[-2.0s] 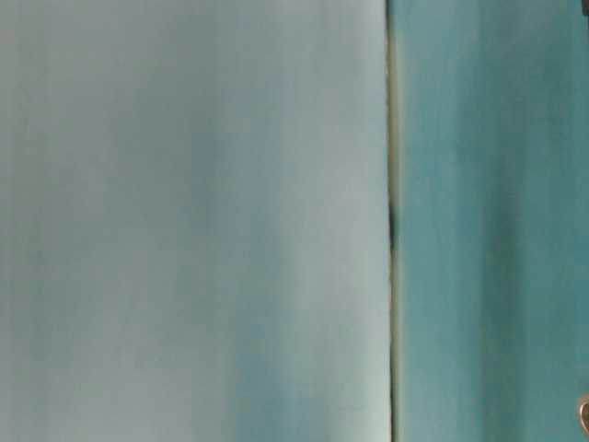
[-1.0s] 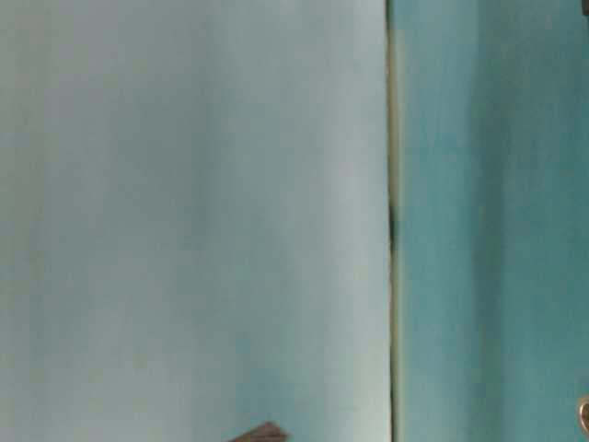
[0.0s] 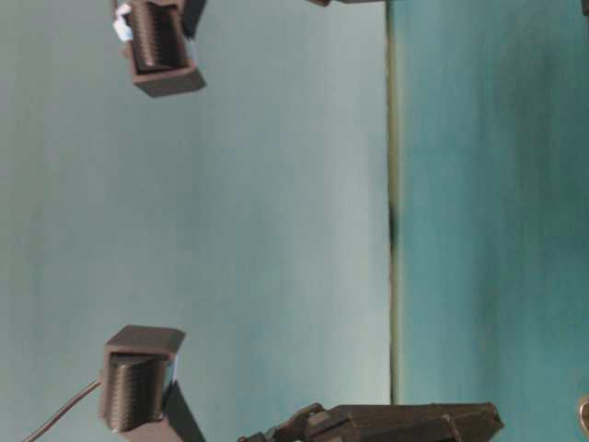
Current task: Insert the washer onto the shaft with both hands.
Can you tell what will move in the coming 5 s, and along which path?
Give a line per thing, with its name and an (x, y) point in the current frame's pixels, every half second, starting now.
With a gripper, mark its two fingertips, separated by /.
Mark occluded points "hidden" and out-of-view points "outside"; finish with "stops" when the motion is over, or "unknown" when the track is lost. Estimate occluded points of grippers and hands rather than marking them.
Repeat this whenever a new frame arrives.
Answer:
left gripper: (493, 410)/(501, 424) (506, 440)/(512, 440) (502, 421)/(509, 434) (521, 414)/(563, 440) (545, 405)/(582, 435) (563, 397)/(587, 427) (565, 398)/(587, 429) (567, 400)/(587, 430) (571, 402)/(587, 430) (583, 406)/(587, 425) (585, 407)/(587, 424)
right gripper: outside (511, 8)/(510, 0) (505, 18)/(518, 0) (514, 16)/(539, 0) (530, 19)/(557, 0) (546, 21)/(573, 0) (558, 16)/(582, 0) (574, 19)/(587, 0) (579, 16)/(587, 0) (587, 12)/(587, 0) (587, 10)/(587, 0)

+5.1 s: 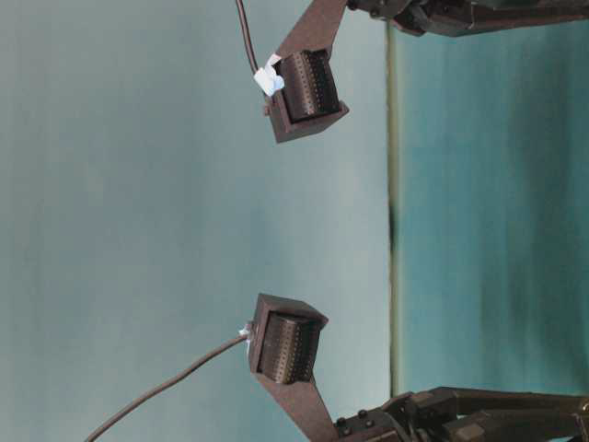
silver metal washer: (587, 414) (584, 410) (550, 379) (462, 327) (434, 309) (444, 284) (446, 249) (453, 222) (455, 210) (458, 195) (462, 179)
dark threaded shaft: hidden hidden (575, 34) (518, 62) (502, 58) (513, 64) (517, 81) (522, 93) (507, 121) (497, 136) (492, 140)
left gripper: (585, 407)/(587, 424) (582, 403)/(587, 420) (548, 372)/(561, 385) (458, 324)/(472, 333) (431, 306)/(442, 311) (442, 281)/(453, 286) (443, 245)/(455, 249) (450, 219)/(461, 220) (452, 206)/(463, 205) (455, 191)/(466, 189) (459, 176)/(470, 172)
right gripper: (587, 9)/(587, 0) (587, 9)/(587, 0) (581, 14)/(583, 6) (544, 39)/(554, 31) (529, 35)/(540, 27) (542, 42)/(553, 34) (547, 59)/(558, 53) (550, 74)/(562, 68) (532, 105)/(546, 99) (520, 122)/(534, 116) (514, 127)/(528, 121)

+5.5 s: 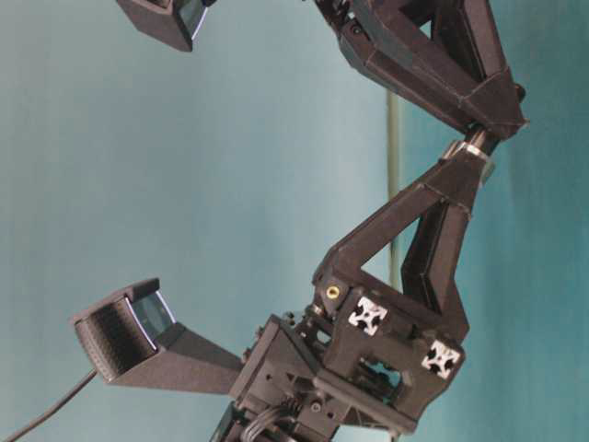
silver metal washer: (467, 163) (473, 151) (477, 148) (478, 150) (480, 152) (480, 151) stops
left gripper: (464, 160)/(475, 156) (469, 149)/(481, 142) (473, 146)/(485, 139) (470, 149)/(482, 134) (450, 173)/(471, 151) (416, 234)/(448, 232) (390, 318)/(417, 335) (367, 391)/(390, 424) stops

